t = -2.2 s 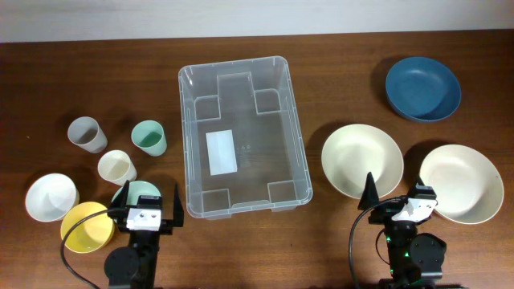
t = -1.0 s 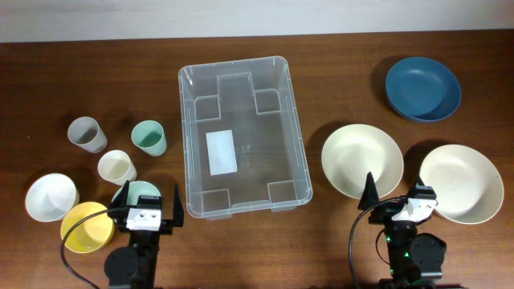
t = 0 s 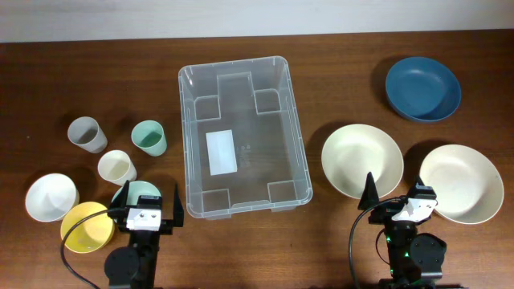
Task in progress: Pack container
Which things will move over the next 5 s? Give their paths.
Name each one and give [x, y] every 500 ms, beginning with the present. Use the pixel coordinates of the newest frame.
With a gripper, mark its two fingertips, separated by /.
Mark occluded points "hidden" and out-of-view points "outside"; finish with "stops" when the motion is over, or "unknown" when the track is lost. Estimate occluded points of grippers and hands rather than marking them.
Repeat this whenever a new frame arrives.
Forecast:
large cream bowl: [362, 161] [362, 161] [362, 161] [362, 161] [362, 161] [362, 161] [361, 160] [358, 154] [354, 148] [364, 120] [303, 100]
robot's left gripper: [130, 182]/[175, 185] [130, 182]/[175, 185] [130, 182]/[175, 185] [126, 180]/[172, 181] [113, 140]/[162, 141] [120, 131]/[166, 132] [120, 127]/[166, 128] [119, 125]/[165, 126] [120, 125]/[165, 126] [121, 125]/[164, 126] [110, 129]/[153, 124]
robot's right gripper: [371, 174]/[413, 177] [371, 174]/[413, 177] [371, 174]/[413, 177] [369, 178]/[409, 183] [389, 156]/[433, 167] [395, 139]/[432, 148] [380, 149]/[413, 158] [379, 153]/[399, 158] [383, 154]/[383, 154] [395, 134]/[395, 134] [351, 68]/[351, 68]

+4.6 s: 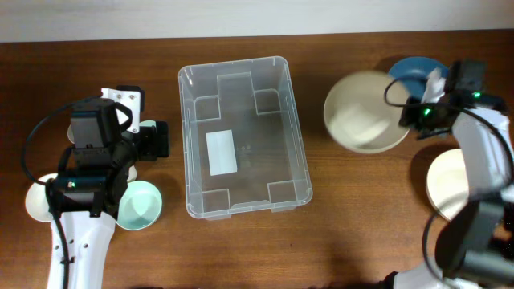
large cream bowl: [367, 112] [288, 97] [255, 103] [245, 121] [249, 124] [251, 124] [251, 124] [251, 124] [251, 124] [251, 124] hidden
large blue bowl: [423, 89] [423, 89] [423, 89] [423, 89] [423, 89] [423, 89] [424, 90] [430, 89] [437, 87] [410, 90] [332, 101]
robot's left gripper: [121, 125]/[164, 126] [98, 135]/[140, 126] [80, 148]/[121, 131] stops
robot's right gripper: [403, 118]/[403, 118] [327, 71]/[327, 71] [268, 88]/[268, 88] [272, 96]/[274, 96] [275, 89]/[293, 81] [377, 86]/[413, 80] [379, 108]/[411, 100] [396, 107]/[419, 101] [407, 106]/[407, 106] [370, 57]/[370, 57] [231, 113]/[231, 113]

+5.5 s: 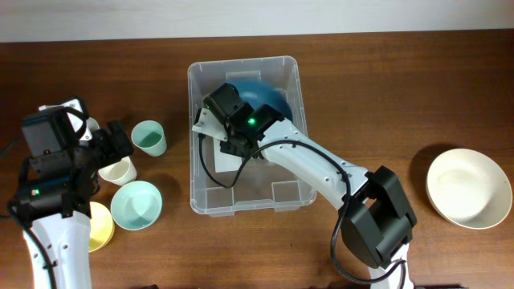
large cream bowl: [469, 189] [469, 189] [469, 189] [470, 189] [452, 173] [368, 95] [295, 66] [258, 100] [256, 113] stops
robot's left gripper: [80, 149]/[122, 132] [80, 149]/[122, 132] [80, 149]/[122, 132] [80, 149]/[122, 132] [80, 149]/[122, 132] [79, 149]/[123, 132] [79, 149]/[123, 132] [79, 149]/[123, 132] [106, 130]/[142, 122] [147, 138]/[177, 133] [164, 132]/[164, 132]
robot's right gripper: [233, 138]/[236, 126] [323, 76]/[344, 69] [428, 126]/[451, 135] [422, 162]/[442, 173] [432, 173]/[432, 173] [383, 95]/[383, 95] [250, 103]/[250, 103] [239, 128]/[248, 111] [353, 58]/[377, 56] [417, 74]/[440, 81] [431, 78]/[443, 82]

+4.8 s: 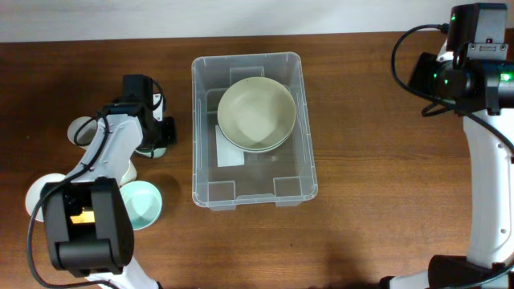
green cup: [150, 140] [149, 125] hidden hidden [279, 176] [268, 168] [264, 167] [263, 167] [264, 168] [264, 172] [267, 178]
robot's left gripper: [164, 141]/[167, 140] [171, 100]/[171, 100] [270, 130]/[270, 131] [297, 172]/[298, 172] [277, 159]/[297, 169] [197, 101]/[227, 105] [237, 136]/[261, 147] [247, 144]/[268, 155] [250, 143]/[270, 155] [260, 152]/[279, 166] [265, 169]/[271, 173]
robot's right gripper: [420, 76]/[434, 80] [464, 95]/[476, 101] [410, 171]/[421, 177] [404, 178]/[415, 185] stops

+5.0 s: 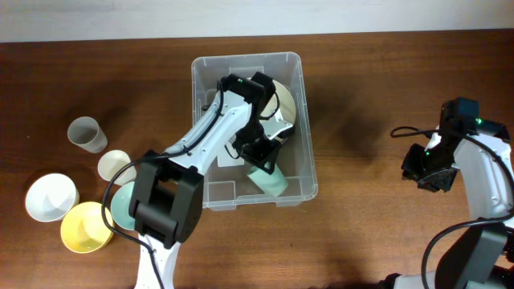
green cup: [267, 178] [266, 170] [280, 164] [281, 160] [288, 169] stops
cream cup: [117, 167] [117, 167] [117, 167] [117, 167] [117, 167] [117, 167] [118, 167] [118, 167] [126, 149] hidden [288, 164]
robot's left gripper: [267, 170]/[271, 173] [276, 172]/[276, 172] [288, 165]/[288, 165] [293, 165]/[293, 165] [298, 169]/[302, 175] [285, 148]/[299, 164] [97, 116]/[125, 111] [133, 169]/[150, 164] [182, 112]/[183, 112] [292, 158]/[292, 158] [279, 159]/[305, 175]

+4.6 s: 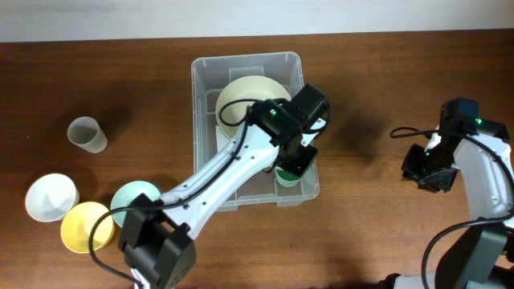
grey cup: [87, 134] [87, 134] [87, 134] [95, 125] hidden [283, 156] stops
small mint bowl: [137, 205] [137, 205] [137, 205] [137, 205] [137, 205] [137, 205] [137, 205] [137, 205] [137, 205] [144, 160] [167, 125]
robot's left gripper: [294, 163]/[295, 163] [267, 150]/[295, 166] [79, 107]/[118, 96] [113, 134]/[114, 134] [203, 80]/[204, 80] [294, 145]/[294, 145] [276, 153]/[295, 165] [109, 134]/[139, 127] [143, 202]/[168, 194] [157, 198]/[157, 198] [207, 111]/[207, 111]

